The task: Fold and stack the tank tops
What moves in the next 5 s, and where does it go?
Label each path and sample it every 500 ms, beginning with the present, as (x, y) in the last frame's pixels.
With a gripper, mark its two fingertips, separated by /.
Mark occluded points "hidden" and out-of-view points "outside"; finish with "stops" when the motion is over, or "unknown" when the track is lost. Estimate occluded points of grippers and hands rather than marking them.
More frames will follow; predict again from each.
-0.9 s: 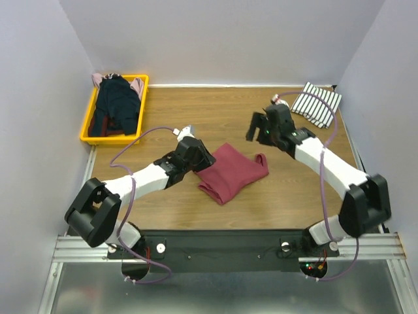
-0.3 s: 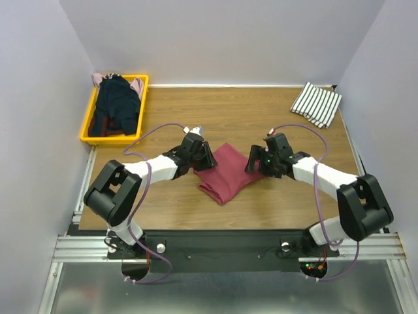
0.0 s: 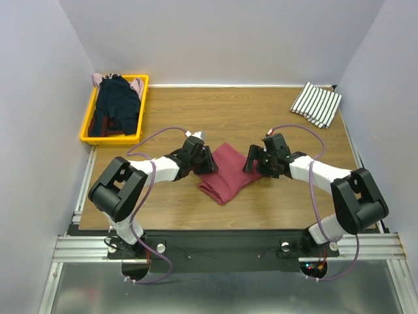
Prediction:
maroon folded tank top: (230, 173) (230, 173) (230, 173) (230, 173) (229, 173) (232, 168) (249, 148) (268, 124) (279, 112) (291, 106) (302, 105)
robot's left gripper: (212, 170)/(218, 168) (214, 169)/(220, 167) (215, 169)/(220, 167) (216, 169)/(221, 168) (217, 170)/(222, 168) (216, 163)/(222, 162) (193, 138)/(200, 137) (188, 141)/(194, 140) (190, 145)/(196, 144) stops
robot's right gripper: (243, 170)/(262, 174) (248, 166)/(267, 170) (248, 161)/(268, 162) (238, 161)/(256, 161) (235, 165)/(249, 164) (244, 162)/(246, 161) (261, 139)/(264, 139) (286, 106)/(288, 106) (296, 96)/(298, 95) (313, 86)/(315, 85) (327, 89)/(330, 89)

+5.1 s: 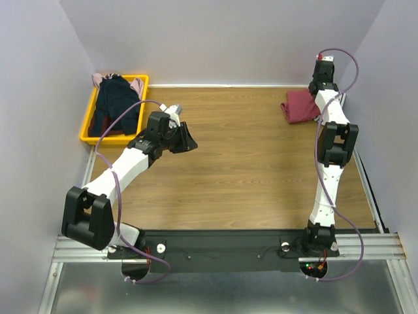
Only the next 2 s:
robot's left gripper: (191, 146)/(197, 145) (192, 148)/(198, 147) (192, 147)/(198, 146) (186, 143)/(192, 142) (179, 144)/(186, 143)
robot's right gripper: (327, 91)/(330, 91) (318, 101)/(337, 102) (313, 92)/(333, 99) (256, 129)/(278, 131) (255, 153)/(276, 155)

